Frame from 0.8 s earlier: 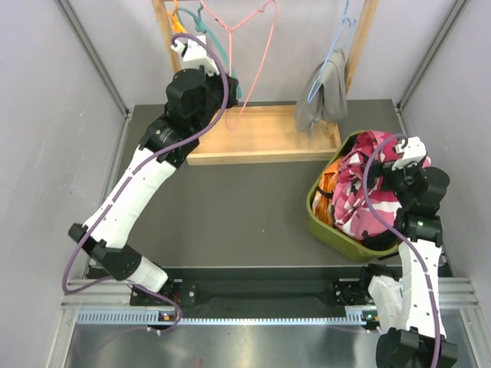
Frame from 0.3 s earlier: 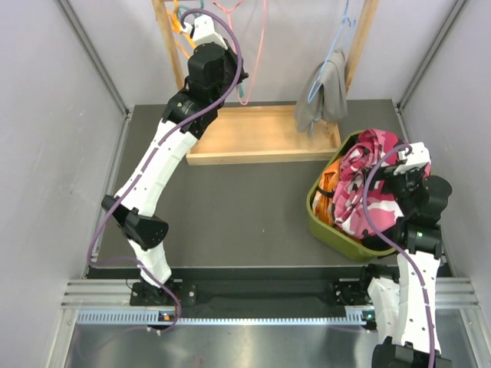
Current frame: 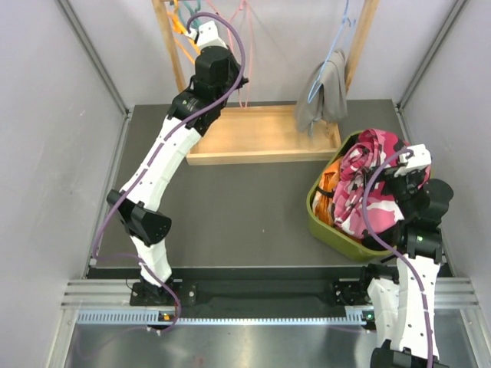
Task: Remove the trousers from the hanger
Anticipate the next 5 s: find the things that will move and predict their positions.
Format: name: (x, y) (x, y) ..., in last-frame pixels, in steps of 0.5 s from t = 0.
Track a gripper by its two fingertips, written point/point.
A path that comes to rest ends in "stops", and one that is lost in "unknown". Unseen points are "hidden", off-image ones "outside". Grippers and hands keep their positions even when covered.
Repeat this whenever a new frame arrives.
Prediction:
pink wire hanger: (240, 42) (225, 54) (227, 55) (228, 54) (219, 55) (219, 55) (217, 55) (221, 53) (222, 54) stops
blue wire hanger: (334, 51) (334, 51) (334, 51) (334, 51) (334, 51) (334, 50) (327, 43) (311, 44) (294, 61) (274, 82) (260, 105)
grey trousers: (323, 95) (323, 95) (323, 95) (323, 95) (323, 95) (326, 91) (328, 83) (309, 89) (296, 109) (280, 129) (289, 123)
teal plastic hanger: (206, 44) (193, 51) (202, 51) (202, 52) (193, 52) (194, 52) (202, 52) (198, 52) stops
orange plastic hanger: (193, 44) (183, 50) (179, 51) stops
robot's left gripper: (239, 69)/(239, 69) (224, 79)/(251, 71) (216, 81)/(245, 82) (279, 76)/(301, 80) (311, 75)/(329, 72) (327, 75)/(328, 75) (314, 64)/(315, 64) (291, 67)/(291, 67) (268, 90)/(268, 90) (250, 121)/(250, 121) (224, 150)/(224, 150)
robot's right gripper: (364, 166)/(396, 160) (356, 169)/(386, 156) (347, 159)/(371, 141) (346, 153)/(367, 139) (345, 160)/(368, 147) (345, 162)/(368, 150) (345, 162)/(368, 151) (340, 170)/(361, 152) (309, 156)/(329, 130) (292, 119)/(309, 103) (292, 117)/(293, 115)

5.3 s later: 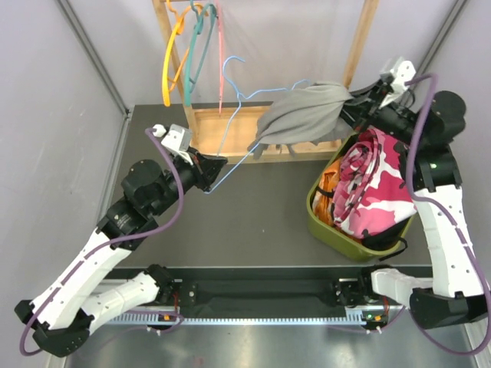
blue wire hanger: (252, 121) (250, 127) (246, 129) (245, 113) (248, 85) (250, 49) (244, 40) (239, 49) (238, 51) stops
grey trousers: (305, 115) (341, 116) (390, 129) (397, 155) (373, 191) (373, 191) (373, 191) (373, 191) (375, 193) (378, 194) (381, 192)
robot's left gripper: (225, 158)/(225, 158) (225, 164)/(225, 164) (222, 165)/(223, 165) (223, 158)/(223, 158) (232, 127)/(232, 127) (240, 78)/(240, 78) (242, 81)/(242, 81) (224, 84)/(243, 83) (201, 94)/(227, 96) (182, 119)/(210, 125) (164, 141)/(193, 142)
robot's right gripper: (327, 98)/(328, 97) (378, 73)/(380, 72) (436, 65)/(439, 64) (419, 123)/(421, 123) (377, 179)/(406, 168) (383, 172)/(414, 159) (380, 173)/(410, 160) (382, 165)/(415, 151) (391, 179)/(422, 160) (395, 167)/(421, 140) (361, 139)/(388, 123)

